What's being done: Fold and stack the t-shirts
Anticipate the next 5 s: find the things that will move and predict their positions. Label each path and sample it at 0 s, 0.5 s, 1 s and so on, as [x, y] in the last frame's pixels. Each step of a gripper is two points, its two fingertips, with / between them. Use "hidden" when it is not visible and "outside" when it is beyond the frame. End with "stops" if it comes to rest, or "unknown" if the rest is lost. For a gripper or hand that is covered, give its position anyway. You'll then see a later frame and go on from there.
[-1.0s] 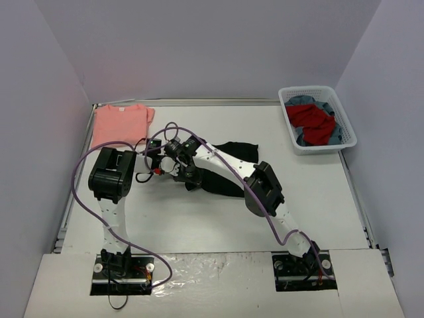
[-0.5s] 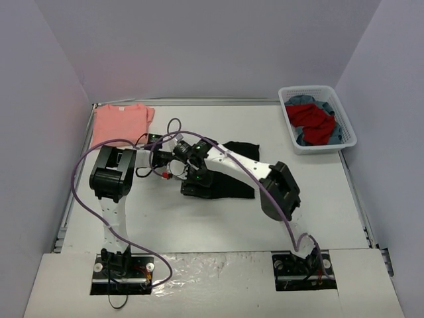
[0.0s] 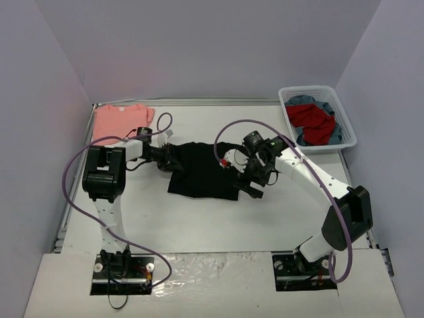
black t-shirt: [207, 170] [194, 158] [177, 136] [157, 124] [147, 120] [143, 117] [140, 116] [134, 114] [128, 116] [126, 122] [123, 126]
left gripper: [180, 169]/[182, 166] [168, 148]/[171, 145] [156, 126]/[159, 124] [139, 113]/[143, 112] [132, 109]/[136, 107] [130, 106]/[134, 104] [129, 104]/[133, 102] [119, 102]/[123, 100] [109, 104]/[113, 102] [103, 110]/[107, 109] [99, 120]/[107, 119]
right gripper: [260, 196]/[265, 182] [255, 204]/[261, 191] [255, 208]/[261, 194] [254, 209]/[260, 195] [255, 209]/[261, 196] [255, 209]/[261, 196] [255, 209]/[261, 196] [255, 208]/[261, 196] [255, 208]/[261, 195] stops

